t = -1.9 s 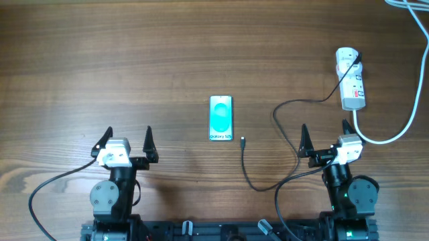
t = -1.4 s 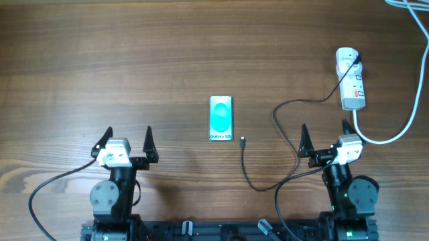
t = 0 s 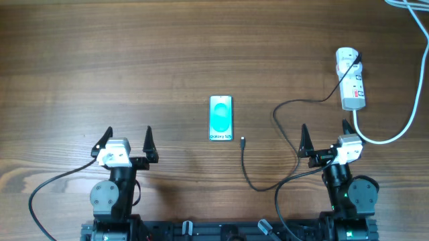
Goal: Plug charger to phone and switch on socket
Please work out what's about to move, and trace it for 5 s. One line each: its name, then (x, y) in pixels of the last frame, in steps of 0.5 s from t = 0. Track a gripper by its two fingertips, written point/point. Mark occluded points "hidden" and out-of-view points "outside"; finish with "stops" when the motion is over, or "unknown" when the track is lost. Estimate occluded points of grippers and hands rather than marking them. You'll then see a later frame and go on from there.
robot's left gripper: (112, 128)/(148, 128) (112, 128)/(148, 128) (112, 128)/(148, 128) (112, 128)/(148, 128) (112, 128)/(148, 128) (112, 128)/(148, 128) (120, 126)/(156, 129) (137, 119)/(172, 136) (152, 104)/(181, 114) (157, 107)/(191, 109) (182, 115)/(217, 115)

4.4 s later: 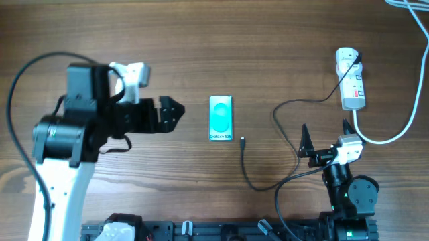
robot's left gripper: (151, 110)/(184, 110) (181, 113)/(216, 116) (181, 109)/(218, 106) (190, 104)/(224, 100) (203, 109)/(235, 107) (202, 118)/(232, 116) (205, 116)/(235, 115) (204, 120)/(234, 119) (206, 121)/(236, 120) (209, 121)/(233, 120) (210, 123)/(230, 122)

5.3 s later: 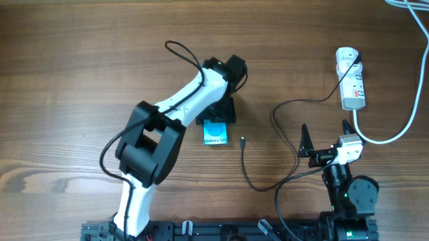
phone with turquoise screen: (215, 122) (236, 112) (243, 97) (237, 82) (222, 70) (211, 63) stops
robot's left gripper: (205, 125)/(225, 124) (231, 118)/(252, 111) (241, 106)/(255, 90) (232, 92)/(240, 69) (217, 77)/(219, 52) (211, 74)/(212, 48) stops

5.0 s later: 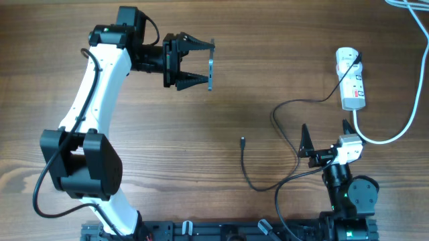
phone with turquoise screen: (211, 65) (211, 65) (211, 65) (211, 65) (211, 65) (206, 78) (209, 96) (206, 99) (214, 106) (219, 105) (228, 97)
robot's left gripper: (211, 76)/(212, 49) (211, 76)/(212, 49) (211, 76)/(212, 49) (211, 76)/(212, 49) (211, 76)/(212, 50) (201, 87)/(212, 68) (199, 96)/(220, 90) (197, 100)/(218, 97) (204, 108)/(225, 104) (215, 114)/(232, 102) (221, 107)/(232, 86)

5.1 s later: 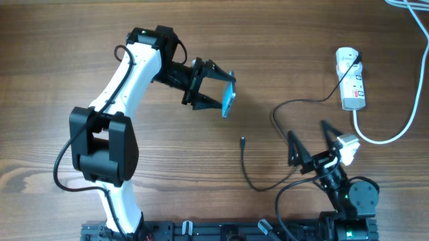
phone with turquoise screen: (229, 94) (222, 83) (215, 72) (214, 69) stops
robot's left gripper: (224, 104)/(234, 82) (229, 89)/(233, 66) (213, 79)/(215, 56) (213, 79)/(216, 56) (210, 81)/(215, 58) (210, 81)/(215, 58) (212, 79)/(216, 55) stops
robot's right gripper: (290, 132)/(320, 121) (294, 147)/(306, 124) (290, 141)/(310, 107) (295, 105)/(328, 110) (239, 117)/(275, 115) (201, 78)/(235, 82) (199, 67)/(226, 70) (204, 68)/(224, 69) (207, 69)/(222, 69) (212, 68)/(220, 68) (216, 68)/(218, 69)

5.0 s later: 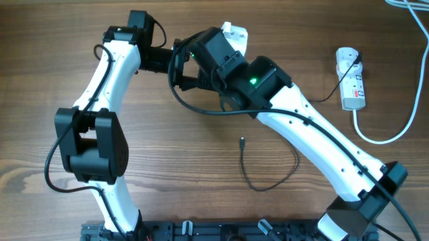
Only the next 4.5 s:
phone with turquoise screen: (212, 68) (212, 67) (212, 67) (212, 66) (212, 66) (212, 66) (209, 69) (192, 78) (170, 91) (168, 92)
robot's left gripper: (212, 81)/(216, 52) (211, 78)/(215, 58) (213, 75)/(215, 58) (214, 71)/(215, 55) (214, 69)/(215, 57) (214, 63)/(214, 61) (213, 68)/(213, 67) (184, 76)/(184, 76) (164, 88)/(164, 88) (163, 88)/(163, 88)
robot's right gripper: (216, 68)/(218, 69) (220, 69)/(220, 71) (224, 70)/(224, 71) (219, 66)/(219, 68) (219, 68)/(219, 69) (216, 64)/(217, 65) (206, 51)/(228, 84) (253, 77)/(291, 92) (244, 123)/(261, 127) (239, 148)/(251, 149)

